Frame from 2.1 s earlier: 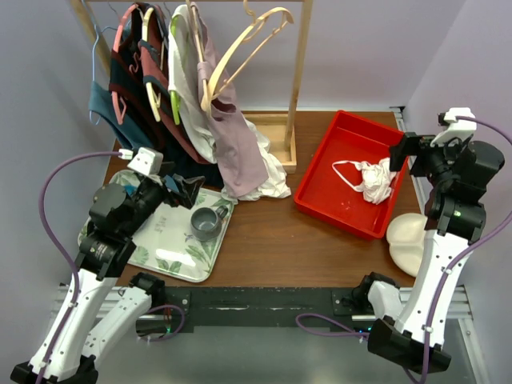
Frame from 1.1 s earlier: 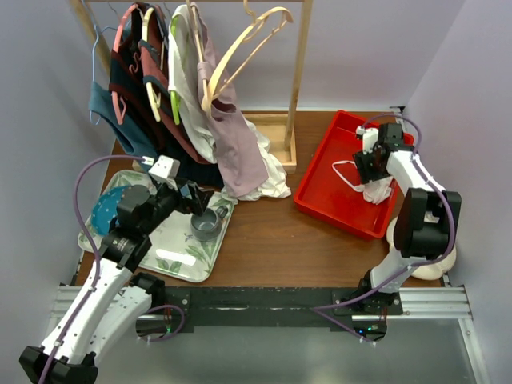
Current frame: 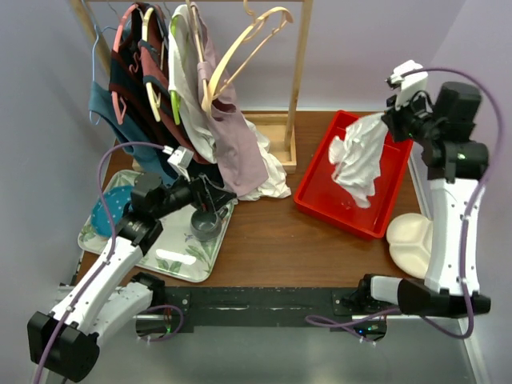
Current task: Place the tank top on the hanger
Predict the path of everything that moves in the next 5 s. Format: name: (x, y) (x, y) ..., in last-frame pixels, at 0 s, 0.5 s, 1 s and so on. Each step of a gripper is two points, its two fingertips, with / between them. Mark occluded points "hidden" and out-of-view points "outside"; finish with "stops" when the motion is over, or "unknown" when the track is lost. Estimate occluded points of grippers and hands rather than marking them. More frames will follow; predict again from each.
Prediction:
white tank top: (358, 158) (317, 191) (296, 231) (298, 234) (298, 234) (298, 234) (299, 234) (302, 234) (304, 234) (302, 232) (293, 221)
robot's left gripper: (219, 185)/(235, 194) (229, 186)/(240, 197) (234, 207)/(247, 216) (240, 218)/(254, 227) (235, 219)/(251, 227) (234, 219)/(250, 227) (241, 222)/(257, 229) (261, 222)/(276, 233) (276, 211)/(288, 225) (289, 225)/(293, 229) (283, 210)/(283, 210)
robot's right gripper: (385, 116)/(385, 116) (325, 148)/(325, 148) (323, 204)/(323, 204) (313, 217)/(315, 196) (287, 254)/(281, 243) (285, 246)/(285, 246) (306, 245)/(306, 245) (315, 225)/(315, 225) (313, 203)/(313, 203) (318, 206)/(318, 206) (321, 208)/(321, 208)

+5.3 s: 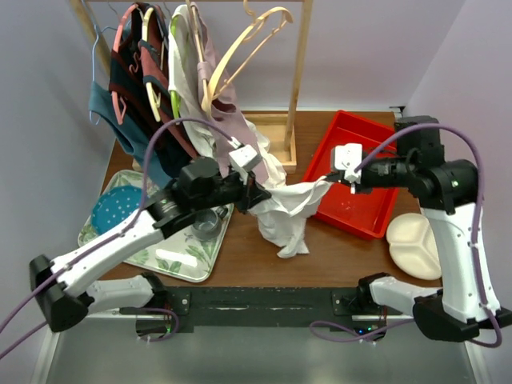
white tank top: (288, 214) (270, 236) (271, 239) (273, 239) (278, 239) (283, 239) (283, 239) (283, 239) (280, 237) stops
robot's left gripper: (270, 194)/(270, 194) (266, 224)/(272, 231) (241, 226)/(254, 235) (237, 238)/(247, 245) (244, 230)/(254, 236) (245, 237)/(252, 241) (249, 236)/(254, 239) (251, 242)/(251, 242) (251, 220)/(251, 220) (245, 205)/(245, 205) (243, 231)/(245, 232)
robot's right gripper: (326, 176)/(326, 176) (325, 219)/(325, 219) (333, 238)/(333, 238) (333, 235)/(333, 235) (358, 229)/(358, 229) (358, 231)/(358, 231) (356, 232)/(356, 232) (356, 233)/(356, 233) (353, 221)/(353, 221) (337, 210)/(337, 210) (327, 219)/(329, 201)

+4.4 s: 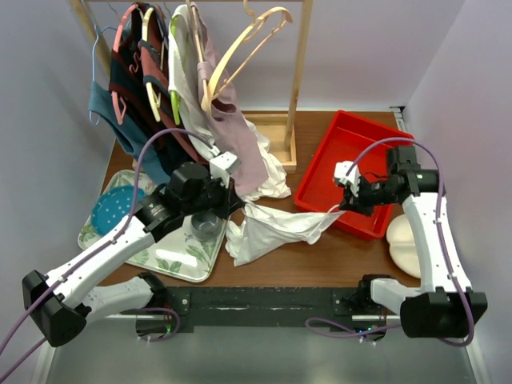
beige hanger: (246, 50) (246, 50) (246, 50) (246, 50) (248, 50) (254, 49) (260, 47) (257, 52) (254, 52) (256, 48) (254, 47)
robot's left gripper: (244, 203)/(244, 203) (243, 232)/(244, 232) (225, 138)/(248, 154) (218, 44)/(251, 55) (225, 53)/(248, 60) (233, 57)/(252, 63) (244, 58)/(248, 60) (234, 63)/(239, 65) (229, 58)/(234, 60) stops
robot's right gripper: (339, 207)/(339, 207) (329, 223)/(330, 205) (312, 202)/(314, 185) (313, 212)/(317, 197) (313, 212)/(316, 197) (314, 212)/(317, 196) (315, 214)/(318, 198) stops

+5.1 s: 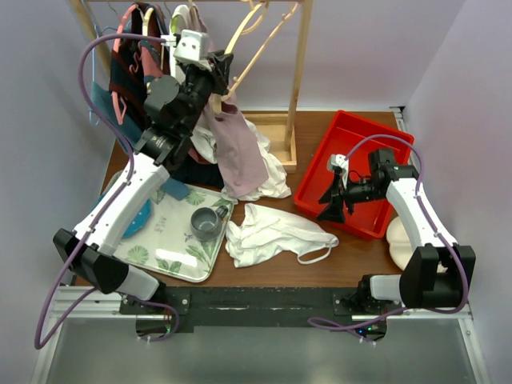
beige hanger: (253, 47) (251, 63) (236, 153) (273, 216) (290, 221) (287, 217) (327, 195) (336, 204) (337, 206) (335, 210) (329, 216)
robot's left gripper: (225, 51)/(230, 53) (219, 72)/(224, 73) (204, 155)/(208, 159) (243, 199)/(245, 203) (250, 199)/(251, 202) (250, 195)/(251, 197) (235, 201)/(248, 216) (242, 232)/(250, 240) (244, 237)/(248, 240) (248, 230)/(248, 230) (246, 219)/(246, 219)
robot's right gripper: (316, 218)/(318, 202) (318, 222)/(318, 205) (322, 218)/(321, 194) (312, 194)/(314, 166) (301, 217)/(299, 199) (299, 215)/(298, 214) (339, 193)/(340, 191) (341, 206)/(341, 204) (342, 207)/(342, 205) (339, 213)/(339, 211) (335, 216)/(336, 214)

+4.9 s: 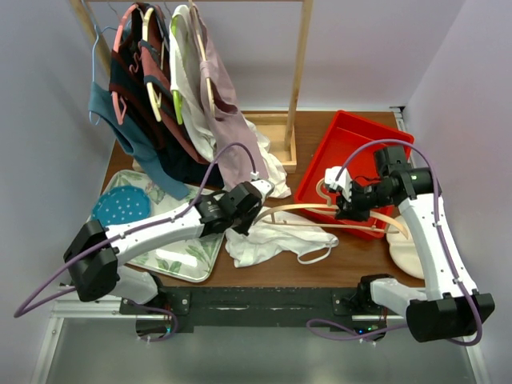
beige hanger: (330, 215) (329, 218) (326, 214) (318, 212) (305, 209) (294, 210) (292, 219) (290, 222) (283, 220) (265, 215) (266, 210)
robot's left gripper: (248, 223)/(248, 223) (251, 210)/(251, 210) (246, 210)/(246, 210) (246, 210)/(246, 210) (254, 207)/(254, 207) (239, 179)/(255, 197) (250, 195)/(256, 220) (277, 217)/(278, 228) (266, 219)/(267, 222) (251, 216)/(253, 218) (253, 212)/(255, 214)
robot's right gripper: (336, 216)/(336, 213) (333, 220)/(334, 218) (330, 213)/(330, 211) (325, 214)/(326, 212) (312, 210)/(312, 208) (305, 213)/(305, 211) (303, 222)/(302, 220) (302, 223)/(302, 220) (303, 221)/(301, 206) (324, 216)/(326, 196) (304, 254)/(302, 243)

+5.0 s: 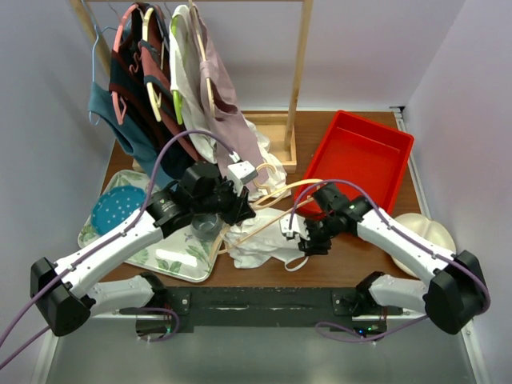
white tank top: (270, 237) (270, 237) (272, 237) (275, 236) (274, 236) (273, 235) (274, 234) (274, 232) (274, 231) (269, 230) (263, 219)
robot's left gripper: (253, 211)/(255, 213) (252, 212)/(254, 214) (249, 212)/(251, 214) (244, 211)/(246, 213) (244, 215)/(246, 217) (244, 217)/(245, 219) (242, 219)/(244, 222) (243, 221)/(244, 223) (243, 221)/(244, 223) (245, 223)/(246, 225) (246, 208)/(247, 210)
robot's right gripper: (305, 255)/(303, 244) (300, 249)/(299, 240) (303, 246)/(303, 246) (326, 229)/(326, 229) (328, 223)/(329, 222) (327, 218)/(327, 218) (340, 201)/(340, 201) (339, 197)/(339, 197) (339, 194)/(339, 194) (332, 187)/(332, 187) (319, 186)/(328, 169)

